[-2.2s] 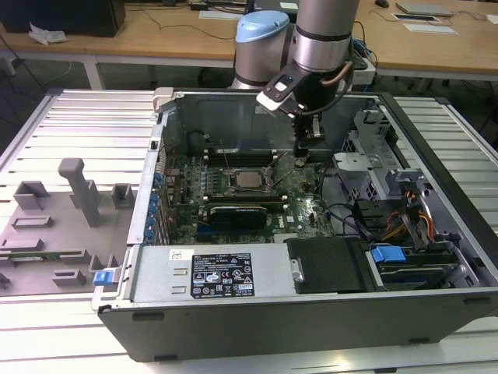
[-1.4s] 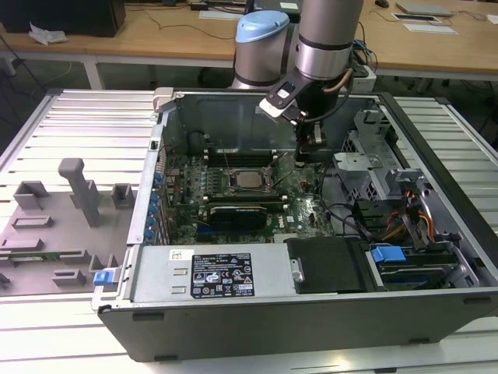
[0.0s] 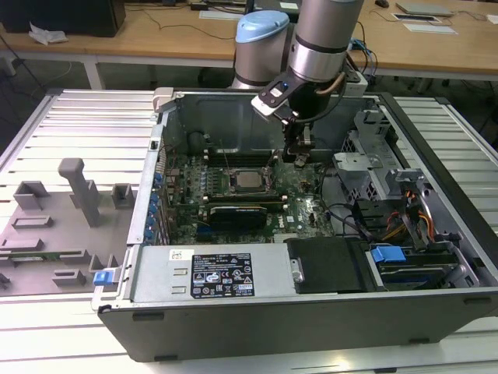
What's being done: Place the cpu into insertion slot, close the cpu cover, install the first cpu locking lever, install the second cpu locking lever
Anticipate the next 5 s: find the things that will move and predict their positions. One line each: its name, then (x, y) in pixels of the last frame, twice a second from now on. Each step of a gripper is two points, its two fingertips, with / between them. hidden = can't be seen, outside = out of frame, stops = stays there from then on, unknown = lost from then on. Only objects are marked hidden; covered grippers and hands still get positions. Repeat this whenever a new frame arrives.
metal cpu cover: (272, 168) (269, 168) (261, 172) (250, 180) stops
gripper: (287, 161)/(287, 161) (280, 161)/(280, 160) (277, 161)/(277, 160) (276, 161)/(276, 160) (272, 161)/(272, 161) (264, 163)/(264, 162) (257, 166)/(257, 166) (251, 167)/(251, 167) stops

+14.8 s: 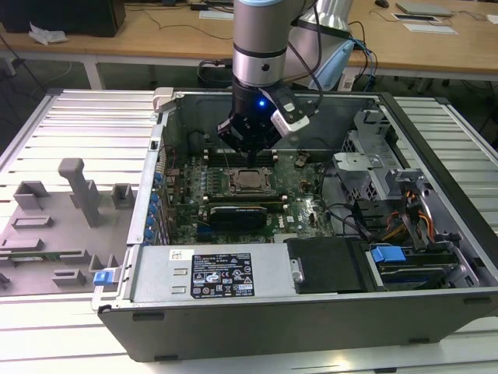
metal cpu locking lever: (226, 158) (226, 158) (226, 158) (226, 158) (226, 158) (226, 158) (226, 158) (226, 158) (227, 158) (232, 160) (238, 161)
gripper: (251, 165)/(250, 165) (248, 165)/(248, 165) (242, 165)/(242, 165) (233, 165)/(232, 165) (222, 164)/(221, 164) (217, 164)/(217, 164) (218, 160)/(217, 160) (217, 151)/(217, 151) (217, 147)/(216, 147) (221, 147)/(221, 147) (234, 147)/(233, 147)

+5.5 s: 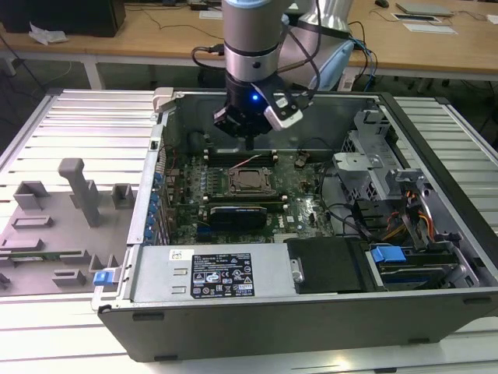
gripper: (249, 147)/(249, 148) (250, 146)/(250, 146) (251, 147)/(251, 148) (251, 151)/(251, 151) (250, 153)/(250, 153) (250, 154)/(250, 154) (250, 157)/(250, 157) stops

